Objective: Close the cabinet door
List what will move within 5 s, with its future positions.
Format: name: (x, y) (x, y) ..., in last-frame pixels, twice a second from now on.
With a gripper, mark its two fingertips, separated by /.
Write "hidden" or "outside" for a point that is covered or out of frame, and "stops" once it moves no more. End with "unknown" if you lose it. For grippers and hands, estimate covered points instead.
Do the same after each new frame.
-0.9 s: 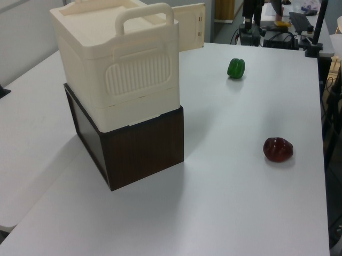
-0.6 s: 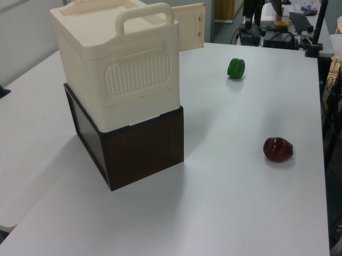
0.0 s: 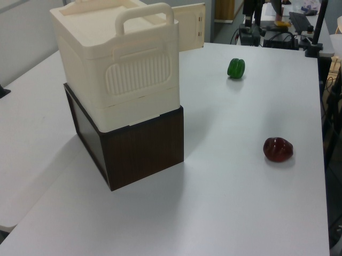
cream plastic cabinet door: (176, 30) (176, 30) (176, 30) (176, 30) (176, 30) (176, 30) (176, 32) (176, 40) (172, 47) hidden hidden
gripper: (257, 19)/(249, 27) (259, 21)/(252, 28) (258, 29)/(257, 30) (259, 29)/(259, 29) (249, 22)/(249, 22) (230, 15)/(231, 15) (202, 16)/(202, 16) (184, 26)/(184, 26) (179, 38)/(180, 38) (171, 52)/(171, 52) (166, 64)/(166, 64)

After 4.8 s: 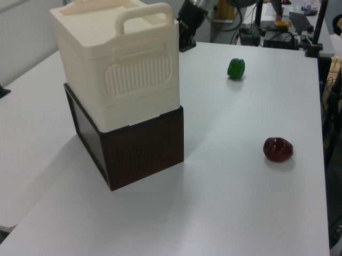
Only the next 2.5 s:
gripper: (168, 59)/(168, 59) (165, 67)/(166, 67) (172, 71)/(172, 71) (212, 51)/(213, 52) (233, 44)/(230, 48) (241, 32)/(234, 38)

